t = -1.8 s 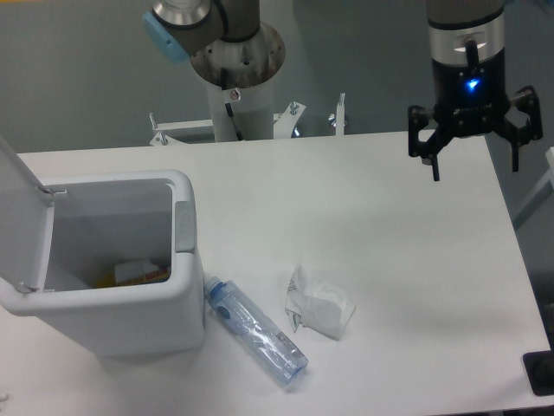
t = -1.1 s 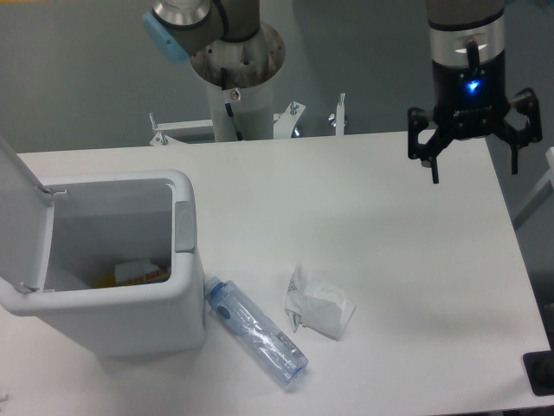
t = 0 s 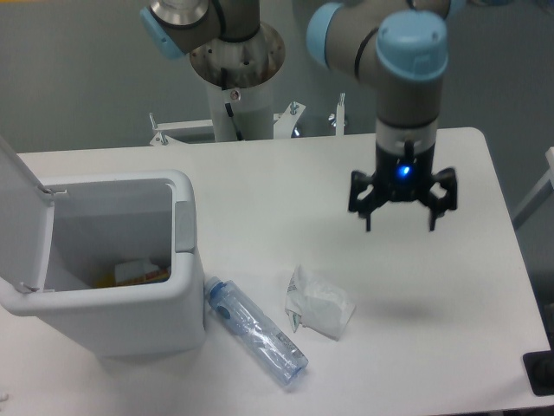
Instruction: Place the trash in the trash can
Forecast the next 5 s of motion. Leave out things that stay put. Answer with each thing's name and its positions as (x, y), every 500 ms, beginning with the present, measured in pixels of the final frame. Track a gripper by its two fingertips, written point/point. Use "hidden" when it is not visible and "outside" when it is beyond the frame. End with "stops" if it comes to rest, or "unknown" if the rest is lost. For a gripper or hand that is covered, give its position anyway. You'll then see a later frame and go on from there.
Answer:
crumpled white plastic wrapper: (319, 306) (319, 306) (319, 306) (319, 306) (319, 306) (319, 306) (319, 306) (325, 318) (332, 323) (345, 328) (364, 326)
gripper: (428, 226)/(370, 226) (390, 267)/(338, 267) (372, 281)/(323, 284) (356, 288)/(309, 292) (354, 300)/(308, 306) (340, 303)/(316, 307) (334, 305)/(309, 309) (330, 307)/(316, 309) (330, 307)/(323, 308) (333, 311)/(332, 311) (352, 307)/(351, 307)

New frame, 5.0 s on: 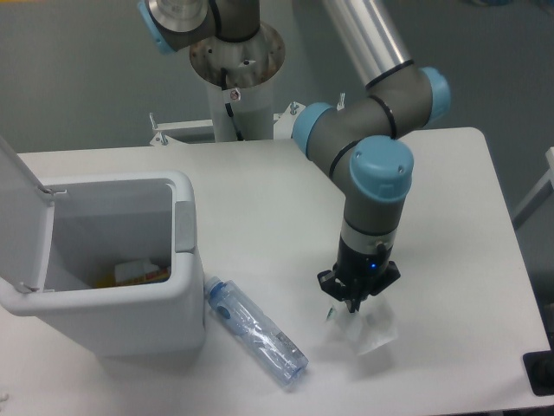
crumpled white plastic wrapper: (364, 326) (375, 338) (375, 335) (309, 295) (174, 249) (126, 246) (114, 248) (138, 272) (147, 275) stops
gripper: (352, 307)/(351, 307) (362, 323)/(361, 323) (371, 316)/(369, 316) (317, 266)/(315, 266) (154, 216)/(151, 216) (85, 220)/(83, 220) (97, 226)/(78, 223) (144, 223)/(72, 210) (245, 223)/(171, 220) (346, 287)/(287, 299) (358, 332)/(308, 349)

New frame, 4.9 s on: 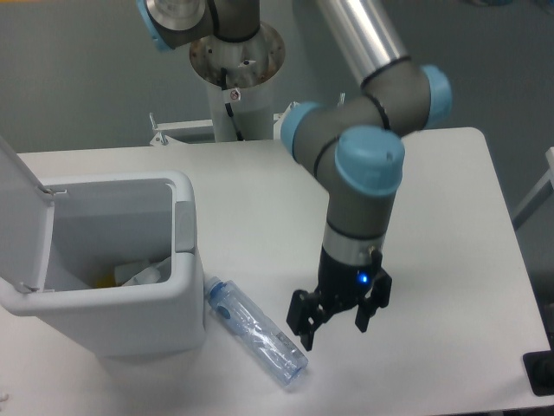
clear blue plastic bottle: (257, 332) (257, 332) (257, 332) (257, 332) (257, 332) (262, 326) (268, 318) (269, 316) (270, 317) (279, 317) (293, 316)
gripper: (360, 330)/(309, 347) (345, 342)/(299, 360) (327, 355)/(281, 374) (312, 358)/(266, 376) (313, 358)/(268, 377) (307, 361)/(272, 376) (306, 360)/(273, 374) (306, 360)/(274, 373) (304, 361)/(275, 373) (303, 361)/(277, 372) (311, 365)/(283, 375)

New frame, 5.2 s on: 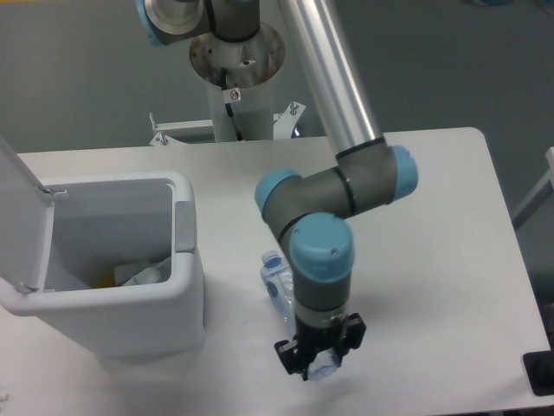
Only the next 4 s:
clear blue plastic bottle: (298, 315) (324, 317) (331, 311) (299, 271) (168, 247) (91, 258) (94, 257) (107, 265) (122, 275)
gripper: (337, 364)/(309, 375) (368, 368)/(336, 380) (384, 360)/(346, 371) (356, 309)/(308, 312) (203, 296)/(148, 291) (97, 312)/(45, 303) (111, 306)/(28, 287) (140, 293)/(54, 277) (351, 278)/(272, 279)

